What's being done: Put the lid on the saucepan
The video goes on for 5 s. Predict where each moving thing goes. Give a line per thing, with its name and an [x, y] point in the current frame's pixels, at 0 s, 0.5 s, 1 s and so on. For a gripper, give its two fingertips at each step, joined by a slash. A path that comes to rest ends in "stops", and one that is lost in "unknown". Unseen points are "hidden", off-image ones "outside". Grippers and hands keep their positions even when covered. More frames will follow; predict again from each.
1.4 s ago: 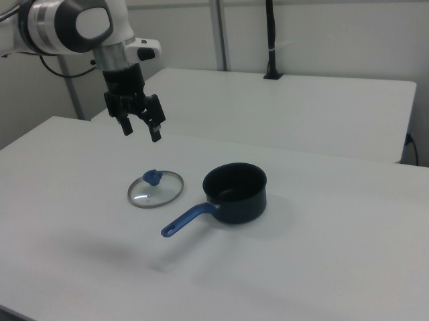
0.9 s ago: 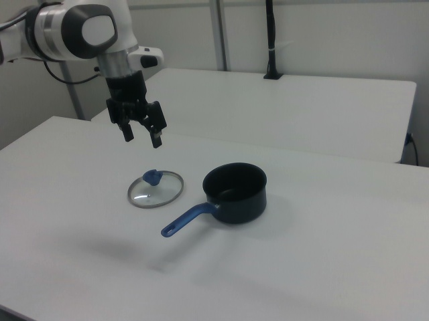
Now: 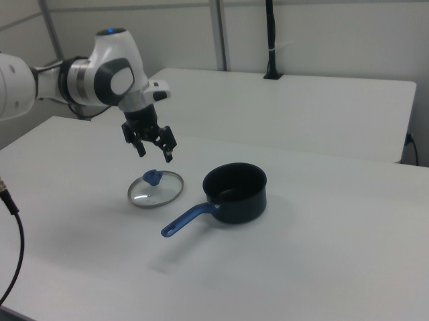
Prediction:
glass lid with blue knob: [156, 189] [156, 189] [156, 189] [156, 189] [156, 188] [156, 188] [162, 172] [169, 157] [194, 164] [221, 174] [234, 178]
gripper: [170, 161]/[145, 156] [162, 176]/[138, 172] [163, 182]/[140, 178] [162, 182]/[142, 178] [161, 181]/[145, 178] [161, 180]/[145, 177] [163, 159]/[146, 156] [173, 149]/[156, 146] [207, 150]/[189, 148] [234, 164]/[216, 161] [243, 169]/[225, 166]

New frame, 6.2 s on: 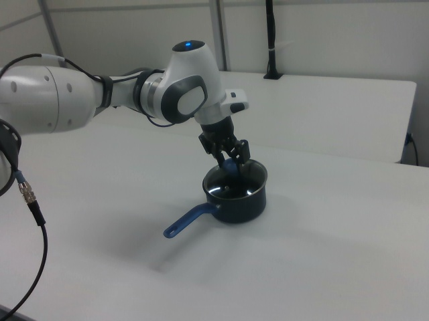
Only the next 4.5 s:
gripper: [242, 172]/[225, 167] [242, 172]/[224, 167] [240, 174]/[221, 169] [238, 174]/[220, 170] [238, 174]/[220, 169] [238, 174]/[220, 169] [241, 177]/[216, 170] [229, 164]/[203, 156] [176, 148]/[148, 142] [156, 143]/[127, 137]

